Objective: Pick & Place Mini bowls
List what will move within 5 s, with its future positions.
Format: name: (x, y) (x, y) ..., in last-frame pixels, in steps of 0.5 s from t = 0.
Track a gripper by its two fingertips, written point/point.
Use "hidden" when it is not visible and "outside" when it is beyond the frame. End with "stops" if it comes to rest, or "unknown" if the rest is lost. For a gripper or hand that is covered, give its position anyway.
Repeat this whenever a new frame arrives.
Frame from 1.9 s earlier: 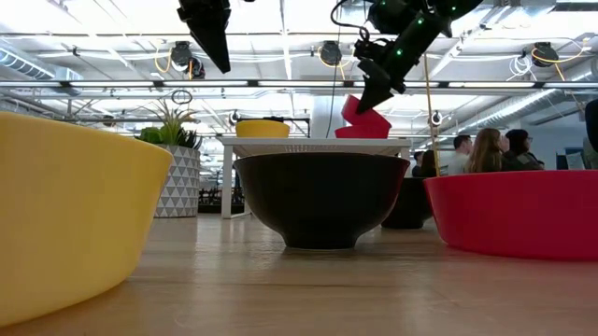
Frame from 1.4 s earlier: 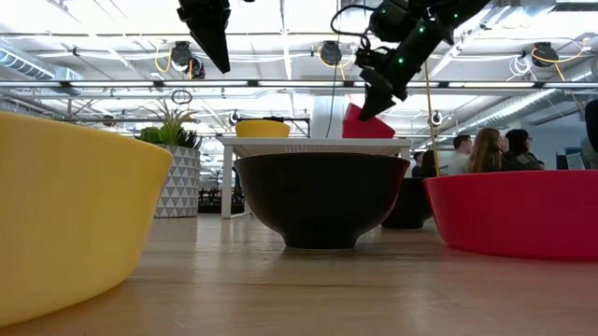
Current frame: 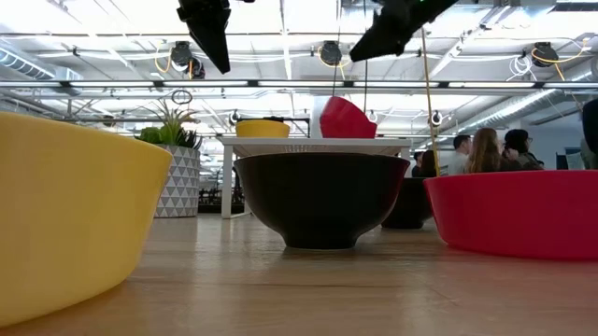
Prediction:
black ceramic bowl: (404, 202) (404, 202) (404, 202) (404, 202) (404, 202) (404, 202) (396, 189) (331, 91) (324, 95) (318, 99) (311, 111)
robot's left gripper: (227, 74)/(228, 72) (239, 75)/(239, 69) (256, 117)/(259, 108) (255, 131)/(250, 126) (266, 135)/(267, 132) (264, 136)/(266, 132) (257, 136)/(259, 129) (234, 75)/(235, 62) (214, 45)/(213, 30) (209, 50)/(208, 36) (209, 51)/(207, 37)
robot's right gripper: (350, 55)/(351, 59) (392, 70)/(388, 76) (422, 95)/(412, 101) (417, 91)/(406, 95) (439, 152)/(425, 150) (431, 203)/(420, 196) (411, 193)/(411, 192) (333, 92)/(333, 92) (316, 96)/(316, 96) (313, 96)/(313, 96) (306, 111)/(306, 111)

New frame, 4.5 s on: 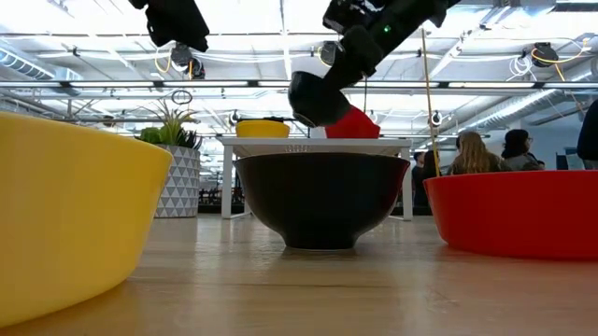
black ceramic bowl: (318, 99) (311, 111) (315, 114) (319, 115) (315, 116) (310, 120) stops
robot's left gripper: (209, 50)/(208, 36) (209, 51)/(207, 37) (208, 51)/(207, 37) (208, 51)/(207, 37) (208, 51)/(207, 37) (208, 51)/(207, 37) (208, 52)/(207, 38) (107, 29)/outside outside outside outside
robot's right gripper: (313, 96)/(313, 96) (306, 111)/(306, 111) (309, 115)/(309, 115) (314, 117)/(314, 117) (312, 115)/(312, 114) (312, 115)/(315, 111) (316, 104)/(319, 97) (321, 51)/(326, 49) (324, 45)/(327, 43) (328, 53)/(330, 49) (337, 76)/(338, 70)

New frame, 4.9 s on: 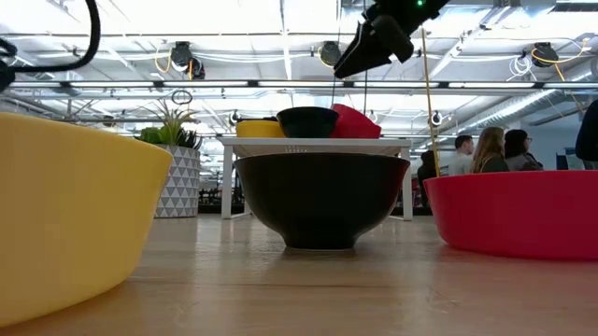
black ceramic bowl: hidden hidden hidden (274, 51) (293, 67) (302, 94) (300, 97) (299, 100) (304, 110) (307, 116) (307, 116)
robot's left gripper: outside outside (184, 51)/(183, 49) (272, 56)/(272, 57) (296, 69)/(296, 70) (302, 98)/(302, 99) (299, 103)/(299, 104) (303, 97)/(304, 99) (305, 93)/(307, 96) (297, 72)/(303, 82) (246, 43)/(251, 43)
robot's right gripper: (336, 76)/(337, 70) (338, 77)/(338, 71) (355, 52)/(359, 47) (367, 43)/(371, 40) (370, 50)/(373, 47) (371, 62)/(374, 59) (371, 64)/(374, 60) (371, 64)/(374, 60) (371, 64)/(374, 60) (369, 62)/(373, 58) (356, 44)/(364, 45)

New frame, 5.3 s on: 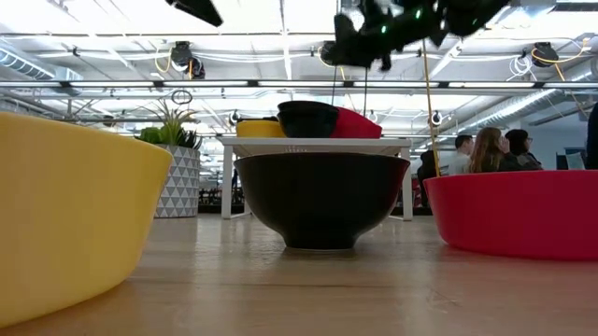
yellow plastic bowl: (67, 215) (67, 215) (67, 215) (67, 215) (67, 215) (67, 215) (66, 214) (73, 171) (146, 93) (240, 78) (250, 92)
robot's left gripper: (221, 26)/(223, 24) (194, 15)/(197, 10) (195, 13)/(197, 6) (198, 23)/(199, 10) (144, 79)/(140, 63) (32, 153)/outside (50, 215)/(13, 199) (28, 206)/(26, 205) (175, 103)/(174, 102) (241, 68)/(242, 68) (239, 81)/(241, 80)
robot's right gripper: (328, 57)/(336, 61) (325, 103)/(332, 106) (329, 65)/(335, 70) (355, 47)/(357, 54) (381, 23)/(381, 34) (391, 64)/(389, 71) (389, 61)/(387, 69) (389, 61)/(387, 69) (390, 60)/(387, 65) (392, 36)/(390, 42) (388, 58)/(388, 61)

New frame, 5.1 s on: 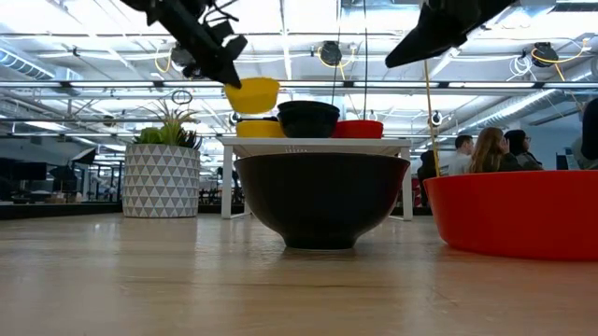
yellow plastic bowl: (252, 95) (258, 117) (259, 128) stops
red plastic bowl: (523, 214) (523, 214) (523, 214) (523, 214) (523, 214) (515, 201) (495, 170) (390, 80) (362, 90) (361, 105) (359, 115)
robot's left gripper: (240, 87)/(241, 86) (245, 110)/(246, 110) (252, 104)/(253, 104) (275, 72)/(275, 71) (286, 30)/(286, 27) outside outside outside outside outside outside
robot's right gripper: (387, 62)/(387, 64) (384, 67)/(386, 70) (385, 67)/(387, 71) (411, 100)/(409, 104) (469, 160)/(454, 168) (473, 217)/(458, 219) (461, 200)/(460, 200) (374, 68)/(374, 68) (370, 84)/(370, 84) (368, 115)/(368, 115) (366, 116)/(368, 117)

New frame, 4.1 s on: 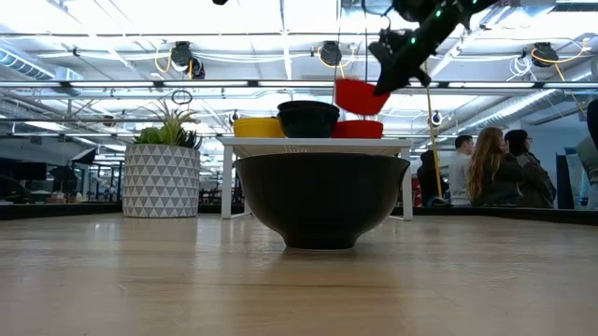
red plastic bowl: (362, 97) (360, 107) (359, 117) (358, 127) stops
black bowl with speckled interior: (321, 198) (321, 198) (321, 198) (321, 198) (321, 198) (321, 198) (321, 198) (316, 198) (296, 195) (292, 152) (293, 99)
robot's left gripper: outside outside outside outside (267, 73)/(266, 71) (299, 122)/(302, 110) (307, 143)/(311, 133) (304, 196)/(307, 193) (305, 198)/(305, 197) (310, 86)/(310, 84) (294, 63)/(295, 62)
robot's right gripper: (373, 95)/(373, 95) (367, 116)/(367, 116) (363, 112)/(368, 114) (359, 68)/(364, 72) (345, 29)/(348, 37) (349, 8)/(350, 18) (357, 10)/(356, 20) (361, 28)/(360, 38) (361, 28)/(360, 37) (370, 20)/(369, 30) outside/(385, 11)

